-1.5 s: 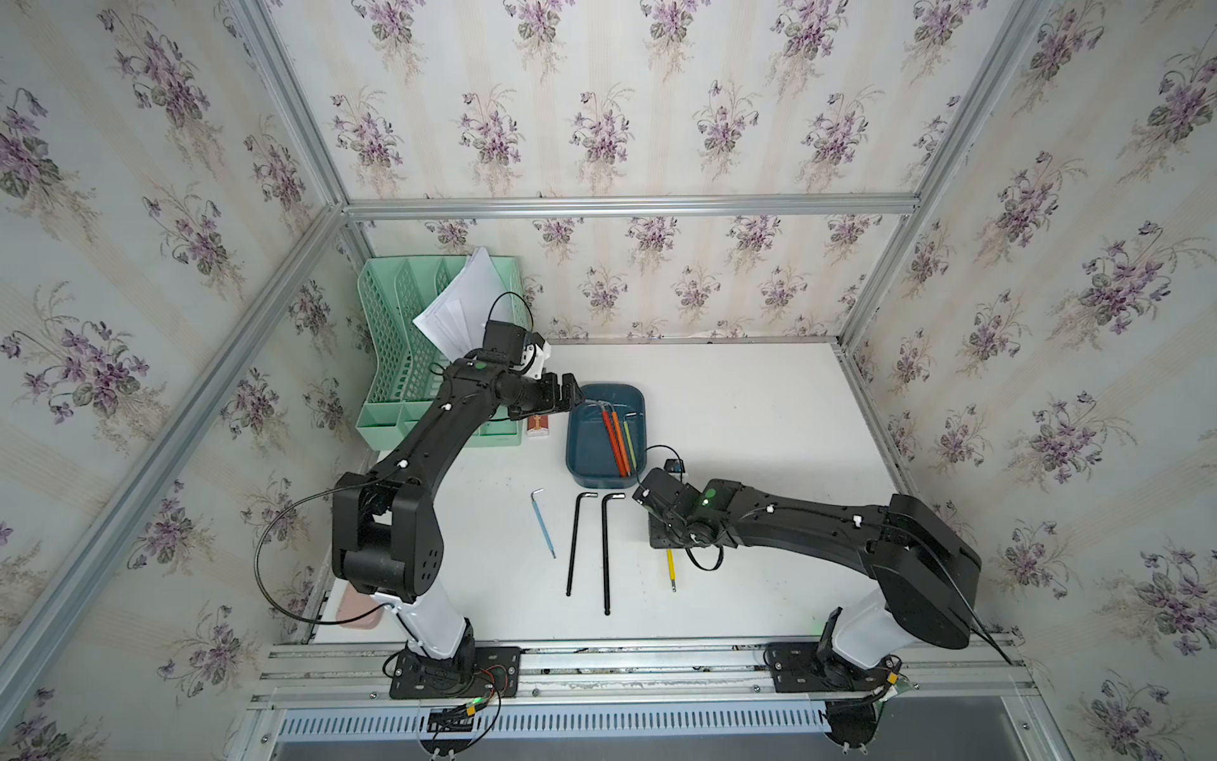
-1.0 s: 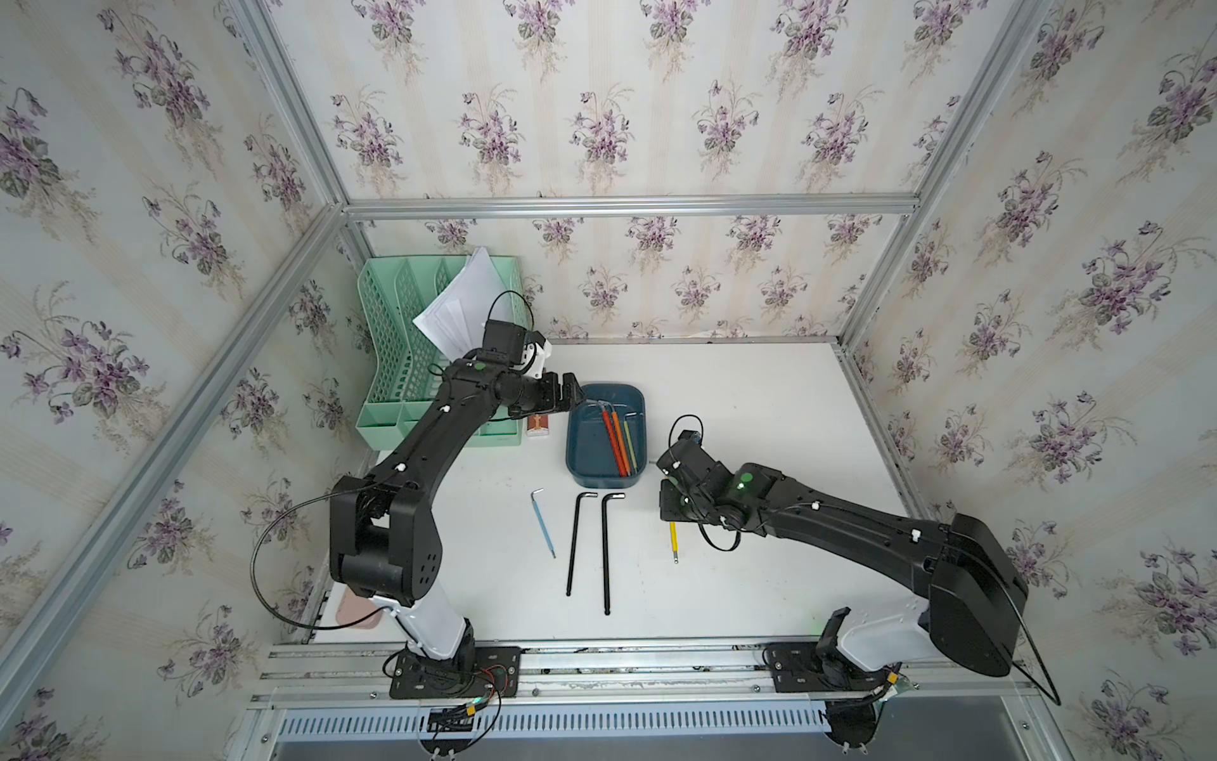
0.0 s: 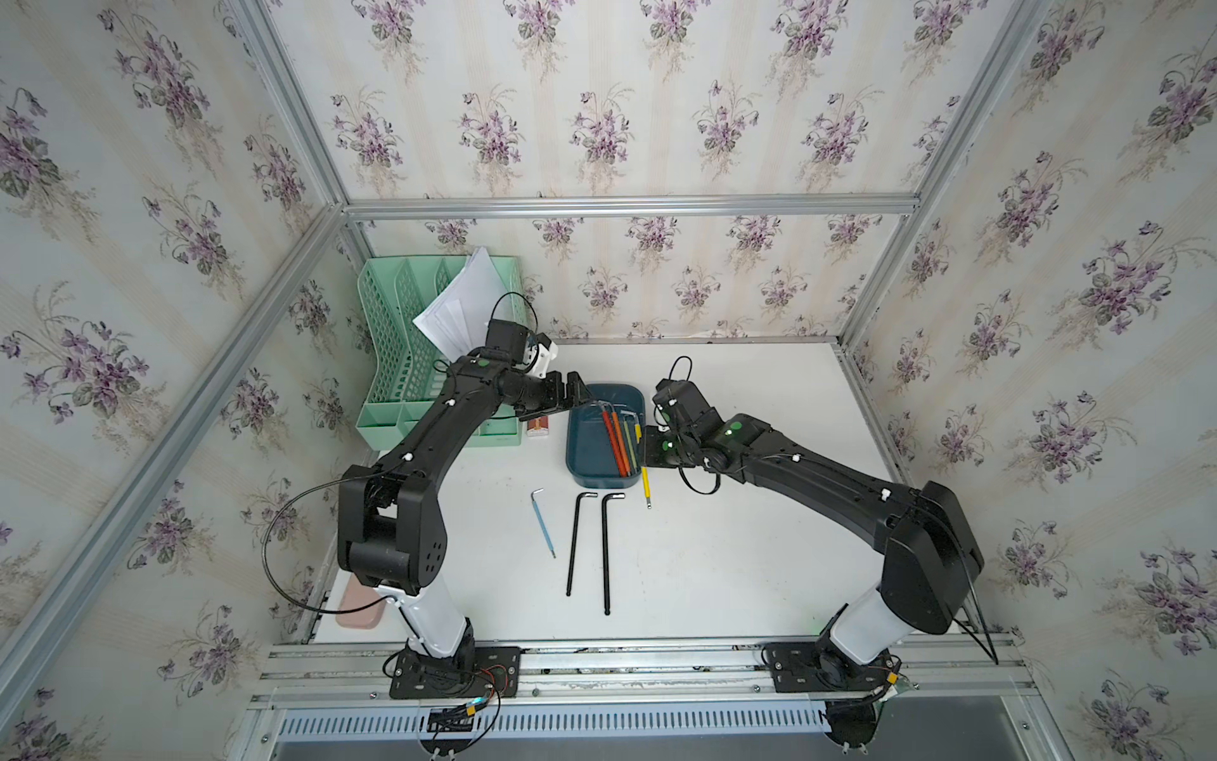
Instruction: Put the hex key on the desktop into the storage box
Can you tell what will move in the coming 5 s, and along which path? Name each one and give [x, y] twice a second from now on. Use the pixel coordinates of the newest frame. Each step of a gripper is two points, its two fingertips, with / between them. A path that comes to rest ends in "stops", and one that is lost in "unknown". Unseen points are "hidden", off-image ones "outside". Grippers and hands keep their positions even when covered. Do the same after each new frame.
yellow hex key: [645, 466] [627, 455] [608, 443] [603, 443] stops
large black hex key: [607, 548] [607, 548] [607, 548] [607, 548] [607, 548] [607, 548] [607, 548] [612, 549] [624, 552] [636, 555] [650, 542]
robot's right gripper: [638, 449]/[641, 449] [623, 426]/[626, 426] [603, 428]/[606, 428] [600, 435]/[603, 435] [591, 425]/[600, 427] [609, 423]/[624, 424] [639, 489]/[655, 488] [593, 518]/[611, 515] [614, 528]/[632, 524] [650, 526]/[666, 524] [657, 504]/[669, 503]

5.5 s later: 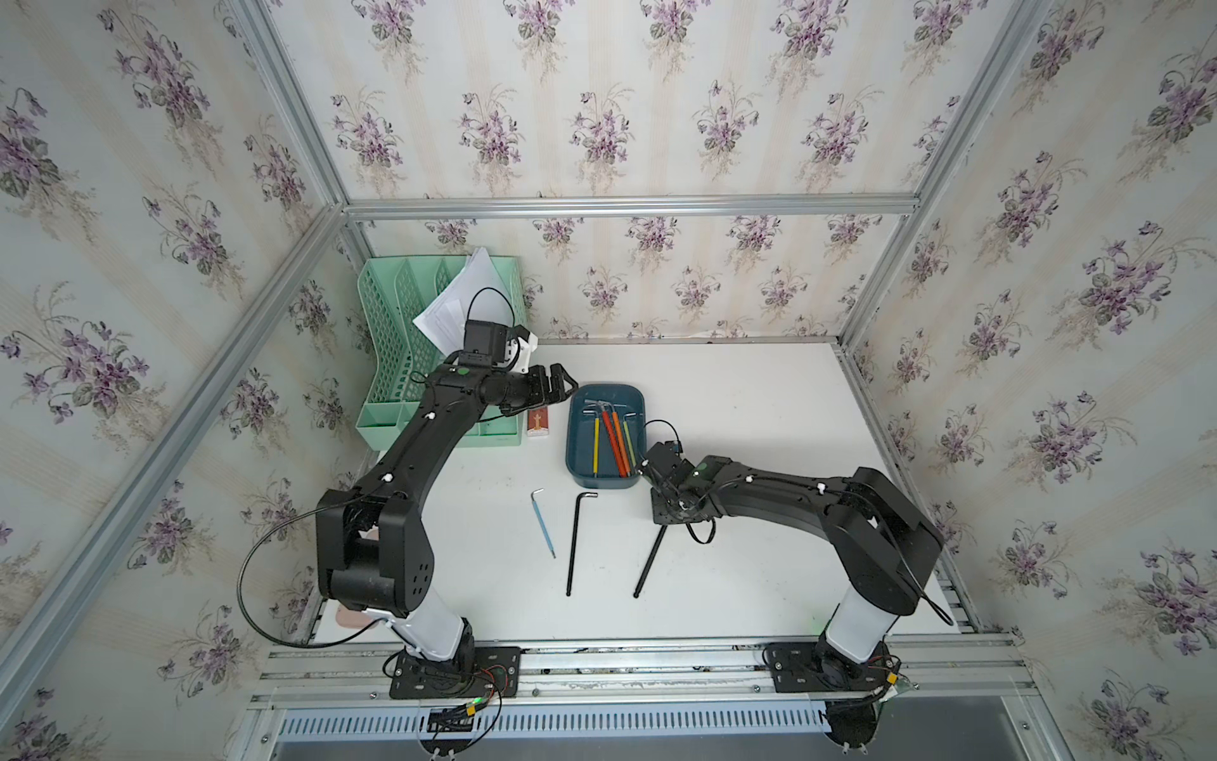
large black hex key: [658, 540] [658, 540] [658, 540] [660, 542] [673, 553] [686, 564] [694, 561] [694, 537] [687, 506] [664, 472] [632, 450]
robot's right gripper: [663, 510]/[680, 509] [651, 525]/[675, 526] [652, 528]/[673, 528] [653, 531]/[671, 530] [660, 512]/[667, 512] [669, 516]/[673, 517] [698, 523]/[702, 524] [702, 502]/[706, 503] [691, 463]/[695, 464] [661, 427]/[665, 428] [627, 411]/[631, 412]

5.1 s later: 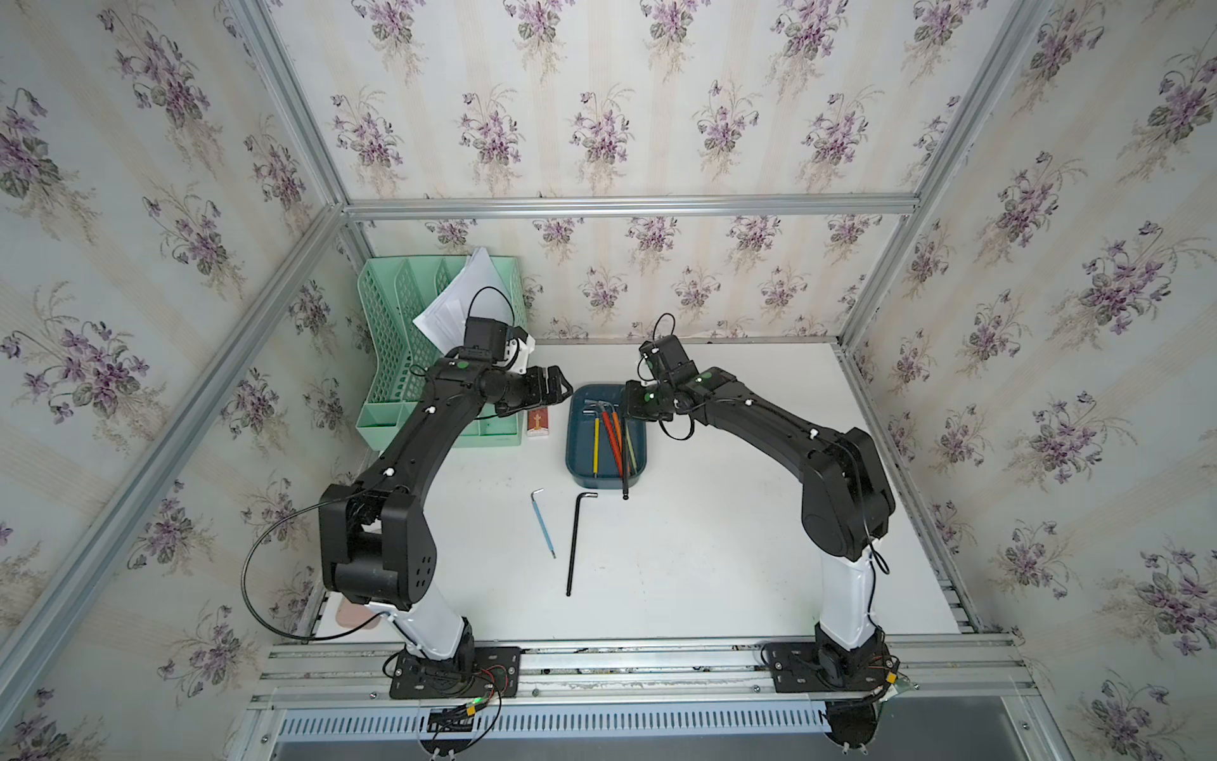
large black hex key: [626, 445] [608, 434] [603, 428] [605, 438] stops
medium black hex key: [574, 538] [574, 538] [574, 538] [574, 538] [572, 544] [572, 544] [572, 544] [575, 545] [591, 549] [617, 556] [617, 556]
robot's right gripper: [620, 407]/[624, 408] [598, 397]/[601, 398] [599, 388]/[602, 389] [598, 405]/[601, 405] [589, 399]/[611, 400] [613, 441]/[636, 441] [585, 514]/[605, 512] [567, 533]/[589, 529] [600, 540]/[623, 535] [608, 544]/[628, 539] [615, 543]/[620, 542]

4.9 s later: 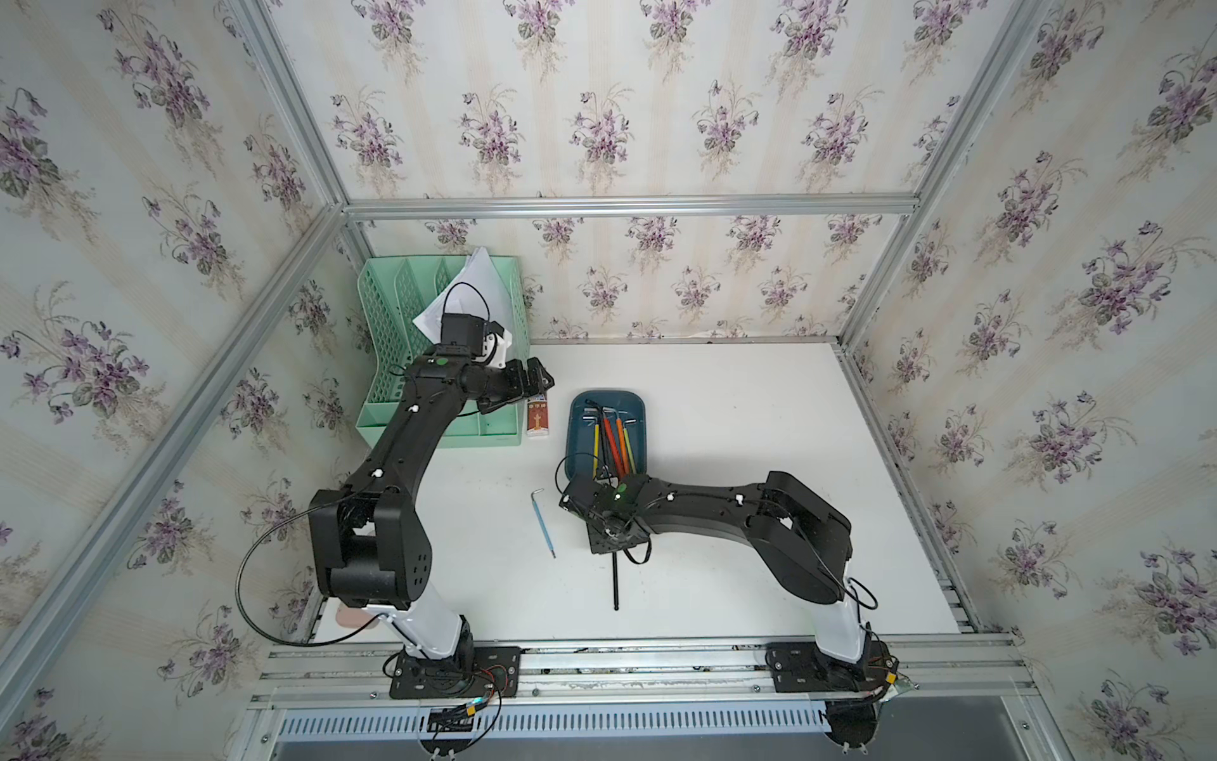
yellow hex key: [595, 451] [595, 451] [595, 451] [595, 451] [595, 451] [595, 451] [592, 458] [588, 467] [584, 476] [599, 468] [615, 460]
large black hex key: [603, 447] [603, 447] [603, 447] [603, 447] [603, 447] [603, 447] [599, 454] [594, 463] [590, 472] [604, 463] [619, 455]
medium black hex key: [614, 556] [629, 558] [632, 548] [619, 473] [608, 447] [607, 447] [603, 455] [599, 464] [595, 474] [610, 464] [625, 455]
teal storage box: [605, 443] [605, 443] [605, 443] [605, 443] [605, 443] [605, 443] [602, 451] [599, 460] [595, 470] [612, 459] [628, 447]
robot's left gripper: [514, 396]/[552, 382] [514, 396]/[552, 382] [514, 396]/[552, 382] [513, 396]/[552, 382] [512, 393]/[550, 379] [512, 396]/[550, 380] [501, 382]/[542, 370] [496, 421]/[537, 403] [476, 441]/[519, 420] [475, 436]/[518, 417] [469, 432]/[514, 413]
robot's right gripper: [614, 544]/[623, 542] [618, 539]/[621, 538] [626, 527]/[629, 527] [614, 449]/[617, 449] [601, 416]/[604, 416] [590, 425]/[604, 427] [591, 443]/[614, 444] [557, 489]/[575, 483] [548, 520]/[567, 510] [586, 475]/[603, 469] [572, 438]/[592, 432]

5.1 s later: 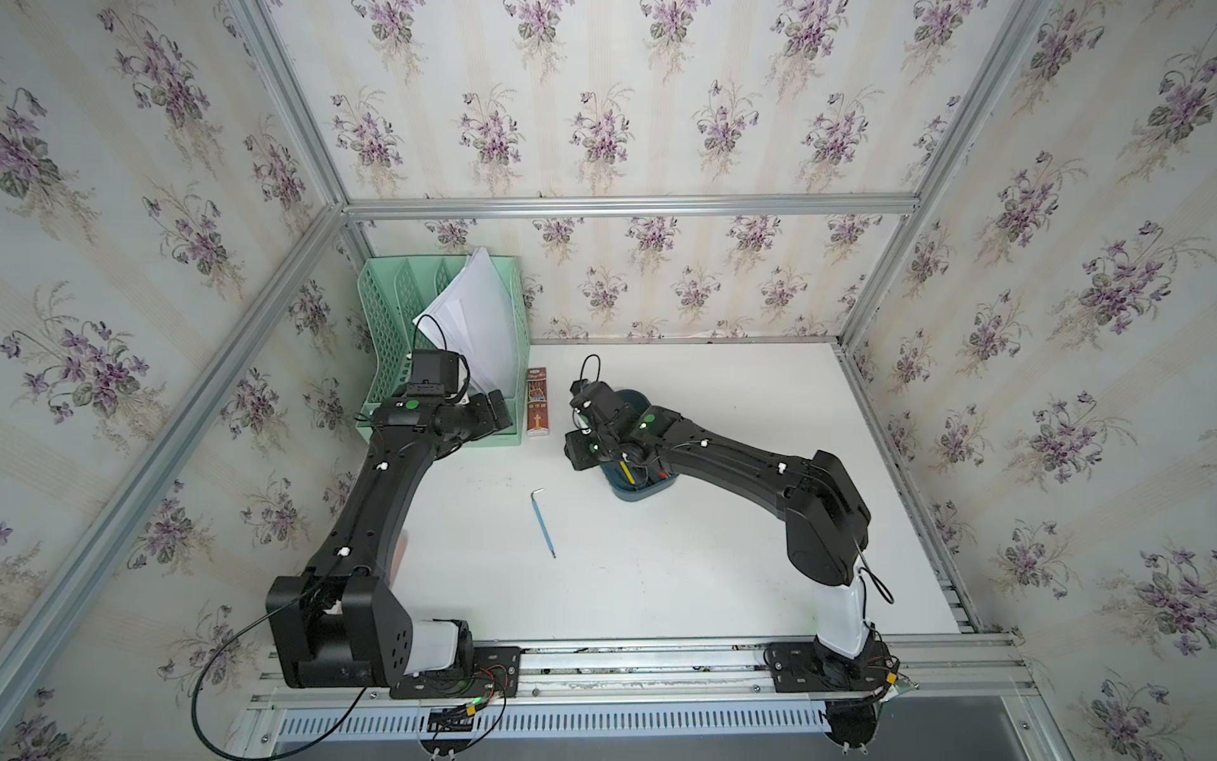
light blue hex key: [542, 523] [542, 523] [543, 522] [550, 519] hidden [557, 516] [580, 508] [602, 456] [631, 428] stops
robot's left gripper: [460, 434]/[506, 414] [443, 439]/[488, 417] [439, 450]/[482, 426] [447, 449]/[489, 425] [450, 448]/[491, 424] [452, 449]/[493, 424] [469, 433]/[510, 410] [487, 423]/[527, 400] [499, 413]/[541, 393] [508, 408]/[551, 391] [507, 406]/[552, 391]
robot's right gripper: [565, 453]/[584, 447] [537, 512]/[550, 507] [536, 531]/[550, 525] [553, 527]/[567, 521] [552, 528]/[565, 522] [558, 517]/[560, 516] [575, 503]/[577, 502] [596, 436]/[599, 436] [628, 419]/[630, 418] [628, 428]/[630, 427] [623, 433]/[641, 429]

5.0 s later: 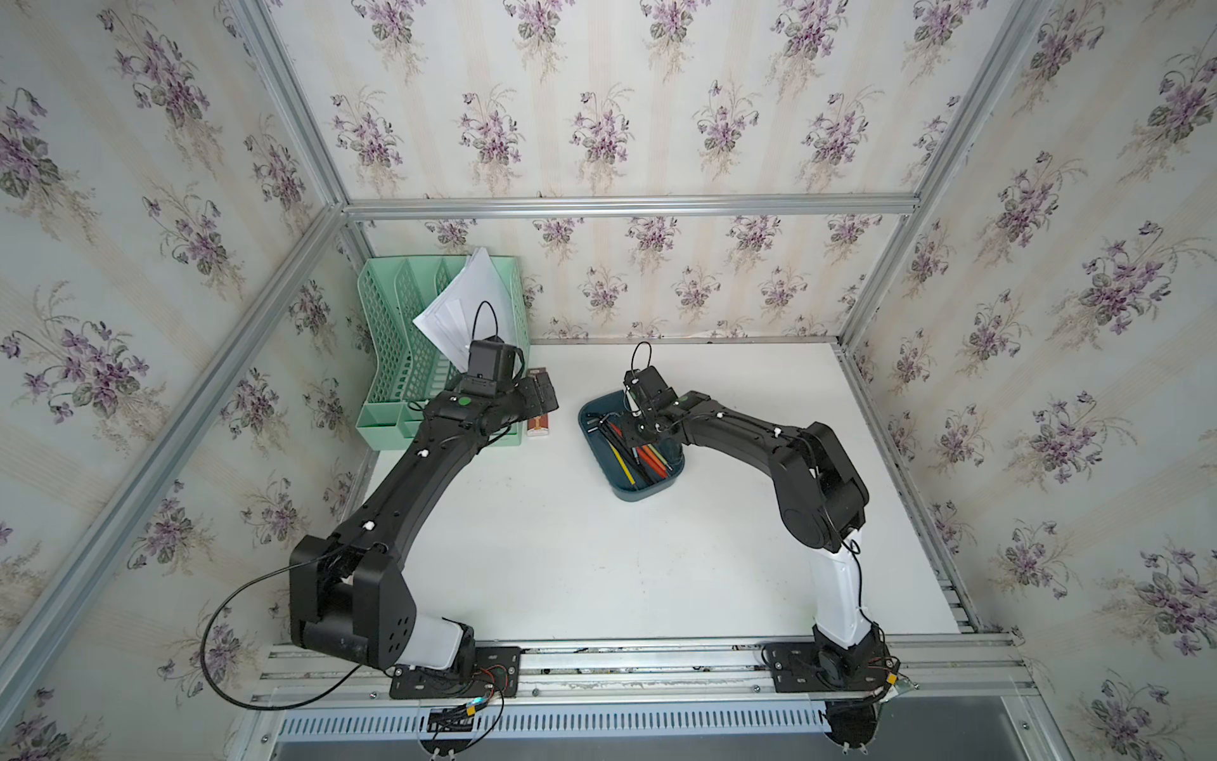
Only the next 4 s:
robot's left gripper: [506, 406]/[551, 391] [492, 400]/[541, 389] [446, 408]/[497, 401] [414, 448]/[464, 438] [432, 433]/[482, 424] [442, 448]/[490, 443] [459, 444]/[505, 445] stops
robot's right gripper: [623, 433]/[641, 428] [635, 418]/[674, 410] [704, 429]/[753, 425] [776, 435]/[828, 444] [782, 438]/[832, 448] [787, 431]/[835, 441] [778, 433]/[826, 439] stops

